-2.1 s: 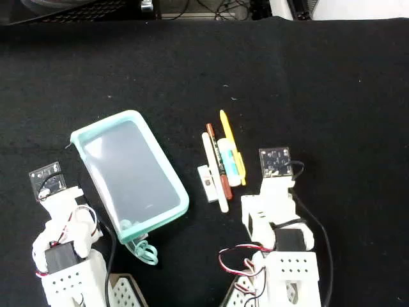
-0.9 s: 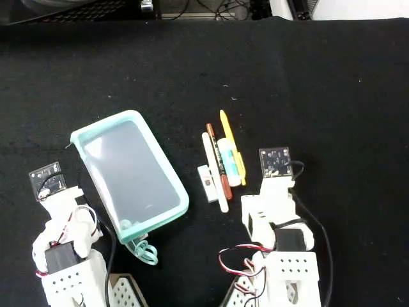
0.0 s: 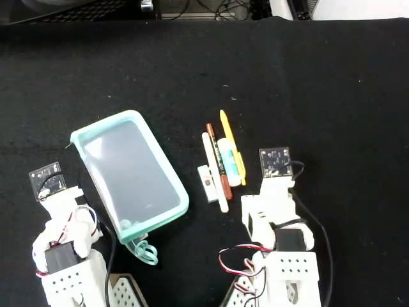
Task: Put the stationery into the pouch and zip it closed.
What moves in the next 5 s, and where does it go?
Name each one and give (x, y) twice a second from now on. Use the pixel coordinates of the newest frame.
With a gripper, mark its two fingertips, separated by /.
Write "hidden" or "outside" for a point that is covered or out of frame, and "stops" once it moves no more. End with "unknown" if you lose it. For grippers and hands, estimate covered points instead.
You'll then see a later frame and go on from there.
mint translucent zip pouch: (130, 175) (130, 175) (130, 175) (130, 175) (130, 175) (130, 175) (130, 175) (129, 174) (131, 170) (136, 163) (137, 161)
left gripper: (74, 194)/(81, 193) (74, 194)/(81, 193) (74, 194)/(81, 193) (62, 199)/(68, 197) (51, 204)/(56, 201) (43, 207)/(49, 204) (43, 207)/(49, 204) (43, 207)/(49, 204) (47, 206)/(53, 202) (57, 201)/(64, 199) (88, 193)/(111, 198)
right gripper: (262, 187)/(268, 187) (261, 187)/(268, 187) (190, 217)/(199, 210) (169, 234)/(183, 220) (148, 251)/(167, 230) (139, 260)/(158, 236) (144, 260)/(160, 237) (147, 252)/(158, 237) (160, 231)/(167, 224) (189, 213)/(195, 207) (198, 205)/(204, 200)

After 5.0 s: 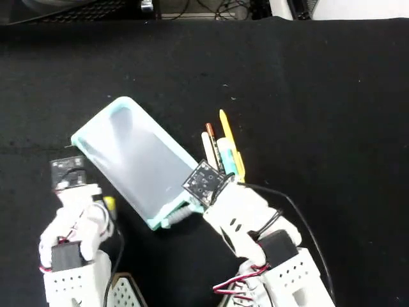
mint translucent zip pouch: (137, 161) (139, 154) (136, 153) (131, 149) (131, 149) (131, 149) (131, 149) (131, 149) (133, 144) (126, 139) (121, 135)
left gripper: (88, 193)/(111, 198) (120, 197)/(161, 208) (131, 198)/(176, 210) (118, 189)/(163, 196) (120, 192)/(165, 201) (127, 190)/(173, 200) (128, 192)/(174, 202) (126, 191)/(173, 202) (125, 188)/(173, 198) (115, 179)/(167, 184) (108, 174)/(162, 176)
right gripper: (198, 205)/(204, 200) (196, 190)/(202, 185) (191, 173)/(196, 168) (192, 174)/(197, 169) (193, 175)/(198, 169) (193, 175)/(198, 169) (193, 175)/(198, 169) (195, 175)/(200, 170) (194, 163)/(199, 158) (178, 152)/(183, 147) (166, 146)/(171, 141)

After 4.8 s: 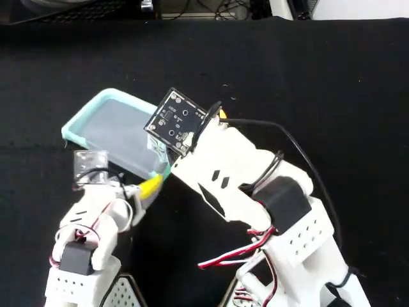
mint translucent zip pouch: (121, 135) (120, 134) (120, 133) (116, 128) (116, 128) (116, 127) (117, 127) (113, 124) (115, 122) (170, 144) (170, 156)
left gripper: (107, 173)/(162, 175) (109, 176)/(162, 179) (110, 178)/(161, 183) (101, 171)/(155, 174) (101, 171)/(155, 174) (100, 170)/(155, 172) (100, 170)/(155, 173) (104, 171)/(136, 173) (107, 169)/(117, 169) (80, 161)/(85, 160) (62, 156)/(71, 158)
right gripper: (166, 146)/(171, 141) (166, 146)/(171, 141) (166, 146)/(171, 141) (166, 147)/(171, 142) (166, 147)/(171, 142) (166, 147)/(171, 142) (166, 147)/(171, 142) (165, 148)/(170, 143) (172, 150)/(177, 145) (201, 139)/(212, 131) (187, 96)/(198, 89)

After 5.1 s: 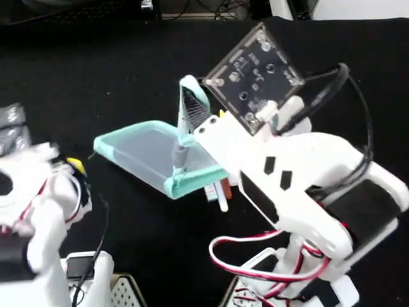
mint translucent zip pouch: (167, 158) (162, 153) (152, 154) (150, 155) (150, 154) (149, 151) (145, 143) (158, 141) (157, 154) (157, 167) (158, 178)
left gripper: (59, 155)/(69, 158) (88, 160)/(129, 166) (92, 164)/(138, 172) (85, 179)/(136, 180) (83, 176)/(134, 176) (84, 169)/(129, 171) (89, 164)/(100, 164) (80, 156)/(86, 155) (73, 156)/(81, 157) (67, 157)/(75, 159) (80, 167)/(88, 171)
right gripper: (182, 86)/(193, 79) (153, 79)/(163, 72) (120, 69)/(130, 62) (110, 60)/(120, 54) (116, 65)/(126, 59) (121, 73)/(130, 66) (129, 80)/(139, 72) (157, 96)/(168, 86) (150, 104)/(158, 96) (142, 112)/(149, 106) (157, 154)/(164, 147)

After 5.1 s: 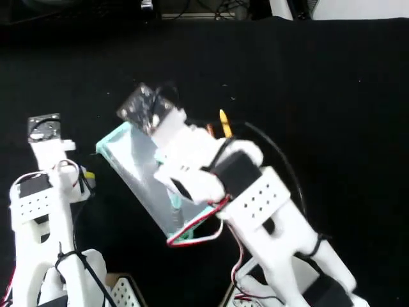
mint translucent zip pouch: (158, 180) (157, 174) (147, 167) (138, 159) (134, 156) (137, 158) (140, 160) (141, 161) (141, 161) (148, 168) (155, 172)
left gripper: (83, 169)/(91, 174) (88, 160)/(93, 162) (85, 160)/(90, 163) (81, 160)/(87, 163) stops
right gripper: (161, 164)/(168, 157) (177, 208)/(192, 192) (172, 209)/(187, 191) (167, 210)/(181, 191) (166, 211)/(180, 191) (171, 212)/(185, 193) (177, 213)/(189, 195) (174, 219)/(185, 202) (170, 214)/(180, 198) (185, 212)/(192, 203) (198, 212)/(204, 205)

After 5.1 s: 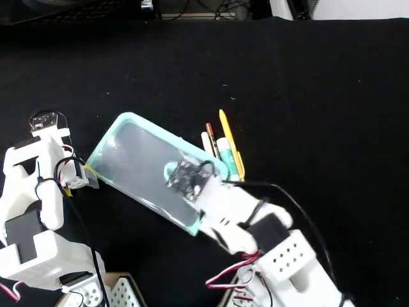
mint translucent zip pouch: (157, 172) (157, 172) (157, 172) (151, 170) (146, 169) (144, 168) (144, 168) (144, 168) (143, 168) (141, 167) (139, 166)
left gripper: (79, 160)/(85, 163) (79, 160)/(85, 163) (74, 161)/(81, 164) (73, 161)/(79, 164) (71, 161)/(78, 164) stops
right gripper: (200, 212)/(206, 205) (202, 224)/(210, 208) (206, 223)/(217, 201) (197, 206)/(209, 185) (187, 189)/(202, 169) (181, 214)/(197, 194) (178, 231)/(192, 209) (178, 245)/(190, 224) (181, 237)/(193, 218) (180, 233)/(189, 218) (177, 230)/(184, 220)

